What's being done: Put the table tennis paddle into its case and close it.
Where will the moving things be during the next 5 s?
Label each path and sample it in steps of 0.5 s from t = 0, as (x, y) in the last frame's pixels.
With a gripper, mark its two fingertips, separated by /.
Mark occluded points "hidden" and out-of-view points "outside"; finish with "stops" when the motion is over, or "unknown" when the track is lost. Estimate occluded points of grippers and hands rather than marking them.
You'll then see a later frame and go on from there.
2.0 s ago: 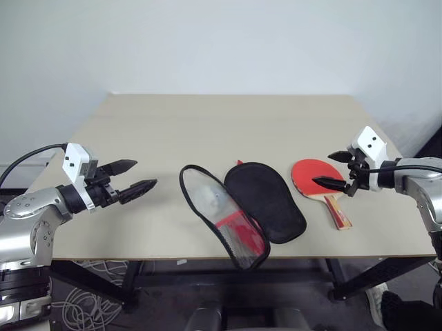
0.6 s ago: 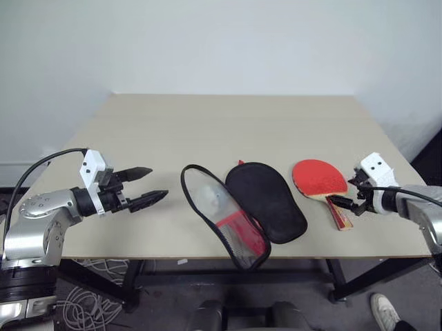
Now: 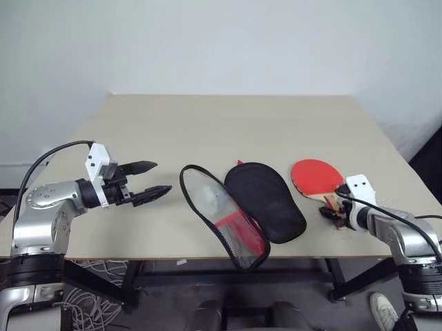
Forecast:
red table tennis paddle: (321, 188) (323, 185) (287, 189) (258, 191) (260, 193) stops
red and black paddle case: (243, 211) (243, 211) (242, 211) (241, 211) (241, 211) (245, 210) (249, 209) (262, 203) (266, 201) stops
left gripper: (157, 164)/(172, 187) (159, 164)/(173, 186) (160, 168)/(174, 190) (160, 171)/(174, 194) (159, 172)/(173, 194) (176, 173)/(185, 189) (192, 175)/(197, 184) (222, 166)/(224, 170) (270, 180)/(272, 184) (258, 219)/(268, 232) (269, 233)/(276, 239)
right gripper: (319, 210)/(338, 195) (326, 203)/(337, 198) (294, 207)/(304, 201) (268, 210)/(278, 203) (271, 213)/(281, 207) (279, 185)/(294, 176) (287, 157)/(306, 145) (294, 133)/(318, 120) (305, 121)/(331, 112) (304, 128)/(329, 117) (298, 134)/(323, 123)

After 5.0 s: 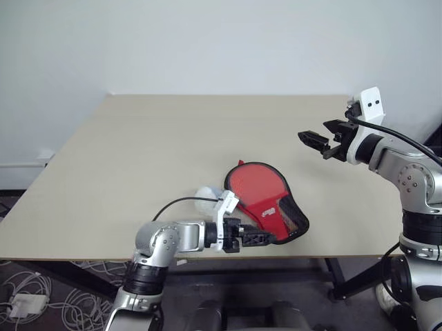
red table tennis paddle: (262, 193) (264, 193) (263, 193) (264, 193) (267, 191) (266, 191) (264, 199) (262, 212) (256, 227) stops
red and black paddle case: (266, 201) (267, 201) (266, 201) (267, 201) (271, 200) (269, 200) (266, 208) (264, 221) (256, 238) (254, 241) (254, 241)
left gripper: (269, 233)/(276, 239) (276, 229)/(280, 232) (272, 230)/(276, 233) (277, 227)/(281, 230) (284, 225)/(289, 227) (278, 222)/(281, 225) (264, 234)/(267, 237) (253, 250)/(256, 254) (239, 268)/(241, 272) (234, 267)/(237, 274) (243, 243)/(250, 258)
right gripper: (298, 134)/(323, 123) (294, 134)/(319, 124) (292, 136)/(317, 127) (290, 136)/(315, 127) (289, 136)/(314, 128) (289, 137)/(314, 128) (286, 137)/(311, 129) (283, 139)/(307, 131) (278, 142)/(302, 133) (276, 143)/(300, 134) (274, 143)/(297, 133)

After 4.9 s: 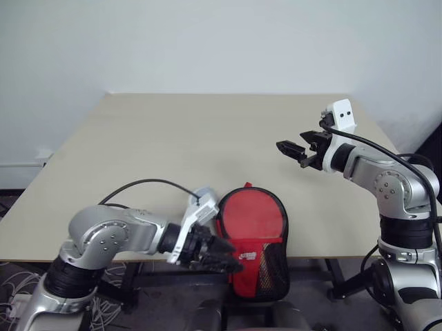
blue and white plush zipper charm: (202, 203) (201, 204) (200, 205) (196, 207) (192, 209) (194, 203) (201, 190) (210, 179) (231, 169) (261, 165) (282, 171)
left gripper: (235, 249)/(244, 268) (265, 226)/(267, 229) (257, 228)/(258, 231) (256, 232)/(258, 235) (256, 237)/(257, 240) (255, 238)/(256, 241) (252, 226)/(253, 229) (250, 221)/(251, 223) (250, 220)/(251, 222) (251, 218)/(252, 221) (254, 215)/(255, 218)
right gripper: (276, 143)/(300, 134) (260, 147)/(282, 134) (227, 168)/(241, 150) (208, 186)/(221, 168) (190, 204)/(200, 187) (189, 200)/(195, 192) (197, 185)/(202, 181) (206, 175)/(210, 171) (226, 166)/(231, 162) (256, 161)/(262, 158) (281, 165)/(285, 162)

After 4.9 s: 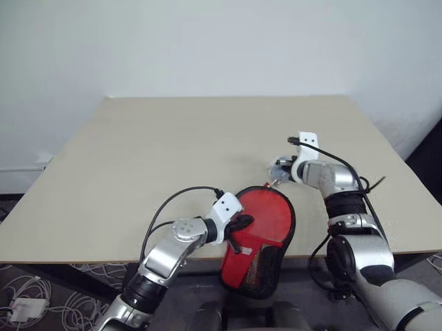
blue and white plush zipper charm: (281, 170) (288, 174) (304, 183) (308, 184) (307, 182) (308, 184) (308, 186) (306, 185) (304, 185) (304, 191) (307, 199)
left gripper: (253, 217)/(254, 220) (258, 205)/(259, 208) (261, 205)/(262, 208) (262, 205)/(263, 208) stops
right gripper: (279, 165)/(284, 161) (287, 168)/(291, 164) (302, 177)/(307, 173) (308, 162)/(323, 155) (304, 155)/(324, 146) (308, 168)/(325, 154) (309, 185)/(324, 166) (303, 177)/(318, 159) (299, 168)/(314, 153) (297, 185)/(309, 169) (299, 201)/(310, 185)

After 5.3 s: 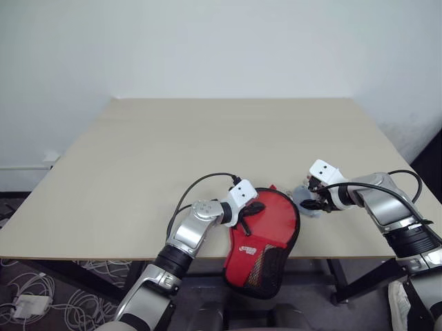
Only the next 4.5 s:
red table tennis paddle: (267, 230) (268, 230) (270, 231) (270, 231) (271, 232) stops
red and black paddle case: (263, 241) (264, 241) (267, 241) (267, 241) (267, 242) (267, 243) (270, 243) stops
blue and white plush zipper charm: (307, 201) (306, 184) (313, 185) (324, 210) (330, 233) (330, 265) (332, 278) (333, 291) (328, 307) (310, 303)
left gripper: (264, 204)/(266, 207) (268, 204)/(270, 206) (273, 204)/(274, 207) (274, 206)/(275, 208) (274, 206)/(275, 209) (275, 207)/(276, 210) (275, 207)/(276, 210) (274, 206)/(275, 209) (273, 205)/(275, 210) (270, 202)/(274, 212)
right gripper: (300, 203)/(308, 190) (303, 186)/(308, 178) (309, 187)/(315, 181) (323, 214)/(328, 207) (333, 238)/(336, 230) (334, 272)/(336, 261) (335, 288)/(338, 274) (338, 302)/(340, 285) (336, 314)/(333, 291) (329, 305)/(307, 256)

